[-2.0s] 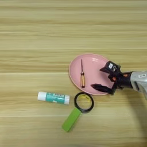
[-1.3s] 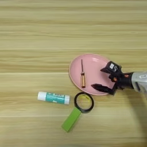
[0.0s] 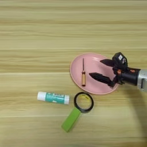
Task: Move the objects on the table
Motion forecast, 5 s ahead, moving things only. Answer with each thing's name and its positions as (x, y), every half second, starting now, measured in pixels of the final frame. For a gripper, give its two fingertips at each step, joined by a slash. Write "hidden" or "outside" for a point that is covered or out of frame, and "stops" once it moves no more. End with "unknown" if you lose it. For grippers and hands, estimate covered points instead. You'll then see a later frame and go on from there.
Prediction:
screwdriver with orange handle: (83, 73) (83, 73) (83, 73) (83, 73) (83, 73) (83, 73) (84, 73) (86, 72) (89, 70) (89, 71) (88, 72)
black robot gripper: (89, 74)/(100, 61) (83, 73)/(95, 61) (81, 77)/(93, 66) (79, 78)/(92, 67) (78, 79)/(91, 67) (77, 80)/(89, 68) (77, 80)/(90, 68) (77, 79)/(90, 67) (79, 77)/(90, 67) (80, 75)/(89, 67) (81, 74)/(87, 69)

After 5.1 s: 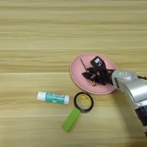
screwdriver with orange handle: (88, 73) (88, 73) (88, 74) (89, 73) (89, 69) (87, 65) (85, 64) (81, 64) (76, 65) (71, 66) (70, 69)
black robot gripper: (82, 73)/(86, 69) (82, 73)/(86, 69) (83, 73)/(85, 70) (84, 72)/(87, 69) (85, 67)/(87, 64) (83, 64)/(85, 61) (81, 63)/(83, 60) (76, 64)/(78, 60) (71, 64)/(73, 61) (67, 66)/(69, 62) (64, 68)/(67, 65)

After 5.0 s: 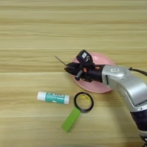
screwdriver with orange handle: (70, 69) (68, 71) (65, 75) (63, 78) (63, 81) (62, 84) (61, 85) stops
black robot gripper: (64, 68)/(67, 65) (62, 71)/(65, 67) (60, 75)/(62, 71) (58, 78)/(60, 74) (57, 81)/(60, 77) (57, 83)/(59, 79) (56, 85)/(58, 81) (55, 86)/(57, 82) (55, 86)/(57, 82) (54, 86)/(57, 82) (53, 89)/(57, 81)

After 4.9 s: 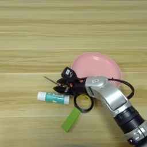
pink plate: (96, 73) (97, 74) (99, 74) stops
teal and white glue stick: (54, 98) (53, 100) (52, 104) (52, 107) (51, 110) stops
black robot gripper: (53, 88)/(57, 82) (51, 91)/(57, 79) (50, 93)/(58, 77) (49, 91)/(60, 74) (48, 87)/(59, 70) (50, 78)/(62, 63) (52, 72)/(64, 57) (56, 68)/(68, 55) (60, 66)/(73, 53) (66, 63)/(79, 51) (70, 61)/(83, 50)

